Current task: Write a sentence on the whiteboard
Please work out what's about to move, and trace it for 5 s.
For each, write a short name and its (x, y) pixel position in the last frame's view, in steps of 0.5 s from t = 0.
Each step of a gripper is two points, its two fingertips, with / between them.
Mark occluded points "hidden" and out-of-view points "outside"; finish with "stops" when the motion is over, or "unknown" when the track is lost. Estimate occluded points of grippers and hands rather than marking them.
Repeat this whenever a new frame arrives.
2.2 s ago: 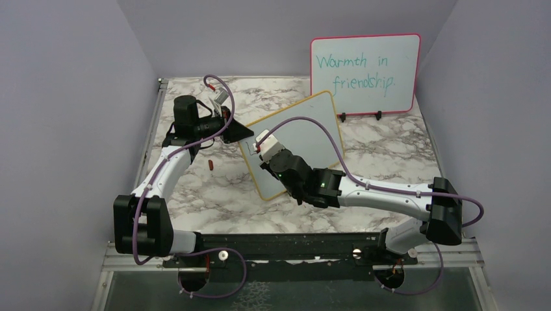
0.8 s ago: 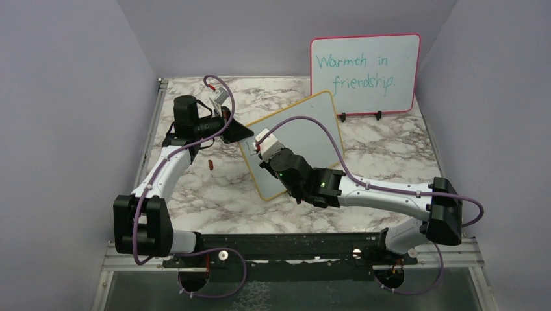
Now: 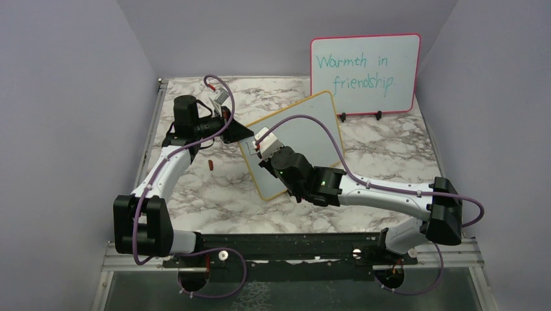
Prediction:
robot's right gripper: (268, 151)/(271, 149) (268, 153)/(270, 151) (272, 151)/(275, 149) (274, 150)/(277, 148) (274, 149)/(277, 147) (274, 149)/(276, 147) (275, 151)/(278, 149) (277, 154)/(280, 152) stops

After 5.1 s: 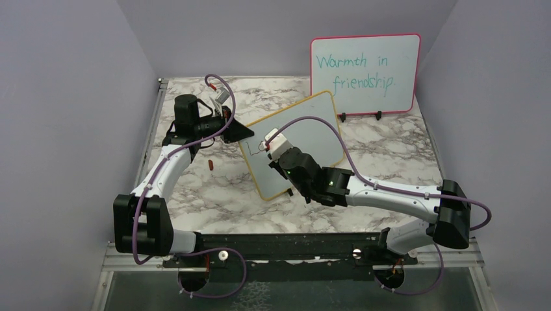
white marker pen: (271, 156) (272, 152) (272, 151) (273, 150) (279, 149) (281, 149) (279, 149) (279, 149) (279, 149) (281, 148) (283, 146)

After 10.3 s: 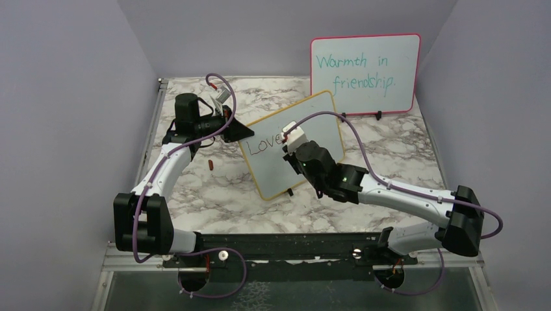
white marker pen: (286, 149) (294, 145) (303, 139) (303, 137) (301, 136) (300, 135) (299, 133) (300, 134) (302, 137) stops
robot's right gripper: (291, 149)/(294, 147) (298, 145)/(300, 143) (305, 139)/(307, 137) (304, 137)/(307, 135) (302, 138)/(304, 136) (300, 133)/(303, 131) (299, 132)/(301, 131) (300, 134)/(303, 133) (302, 139)/(305, 137) stops

